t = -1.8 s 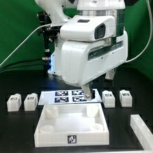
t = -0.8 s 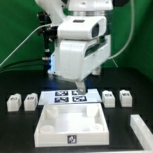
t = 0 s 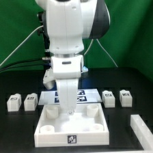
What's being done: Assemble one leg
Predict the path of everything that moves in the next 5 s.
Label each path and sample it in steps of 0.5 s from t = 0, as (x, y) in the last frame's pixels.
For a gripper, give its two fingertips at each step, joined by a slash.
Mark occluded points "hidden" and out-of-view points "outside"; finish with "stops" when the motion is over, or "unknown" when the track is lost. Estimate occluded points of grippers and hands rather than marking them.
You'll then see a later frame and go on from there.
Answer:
white square tabletop: (72, 125) (72, 125) (71, 127) (71, 127) (88, 130) (104, 135) (105, 137) stops
gripper: (70, 112)/(70, 101) (70, 115)/(70, 107) (70, 111)/(70, 110) (70, 111)/(70, 110) (82, 114)/(82, 113) (96, 118)/(95, 117) (96, 121)/(96, 120) (97, 126)/(95, 115) (97, 127)/(94, 114) (93, 118)/(93, 107) (111, 93)/(124, 85)

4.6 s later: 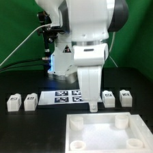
white table leg with markers: (126, 98) (126, 98) (126, 98) (126, 98) (126, 98) (126, 98) (126, 98) (127, 98) (129, 98) (130, 98) (130, 86)
gripper: (94, 112)/(94, 102) (115, 93)/(130, 87) (115, 94)/(137, 89) (124, 95)/(147, 92) (120, 92)/(143, 91) (122, 94)/(144, 93) (121, 95)/(142, 95) (120, 98)/(141, 98) (126, 98)/(135, 98) (126, 98)/(135, 98) (126, 90)/(136, 89)

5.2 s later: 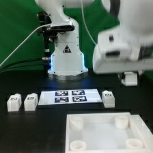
white table leg with markers: (130, 78) (136, 71) (150, 64) (148, 68) (145, 74) (143, 79) (138, 89) (137, 104) (137, 118) (137, 123) (137, 126)
gripper: (125, 78)/(135, 77) (130, 69)/(141, 68) (146, 60)/outside (150, 65)/outside (137, 66)/(152, 64) (137, 66)/(152, 64) (129, 81)/(144, 80) (123, 111)/(137, 108) (128, 113)/(142, 111) (128, 118)/(142, 116) (129, 121)/(143, 118)

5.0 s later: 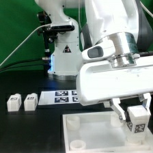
gripper: (129, 121)/(143, 118) (131, 123)/(145, 120) (123, 125)/(152, 119) (122, 125)/(152, 119) (125, 120)/outside (125, 121)/outside (121, 124)/(150, 114) (128, 121)/(150, 113) (128, 120)/(142, 116) (131, 116)/(146, 117) (134, 117)/(147, 121)

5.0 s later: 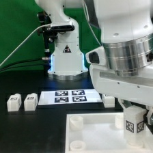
gripper: (134, 117)/(147, 121) (128, 115)/outside (122, 117)/outside (121, 122)/(150, 113) (128, 118)/(143, 116) (127, 119)/(141, 122) (130, 117)/(137, 124) (129, 116)/outside (124, 120)/outside (125, 123)/outside (128, 121)/(144, 123)

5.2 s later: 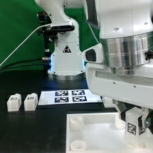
gripper: (128, 120)/(141, 125) (129, 119)/(134, 126) (127, 116)/(150, 125) (122, 118)/outside (122, 123)/(151, 121) (126, 122)/(141, 124) (131, 119)/(136, 125) (125, 118)/(145, 126) (117, 122)/(150, 123) (118, 125)/(150, 119) (126, 122)/(142, 122)

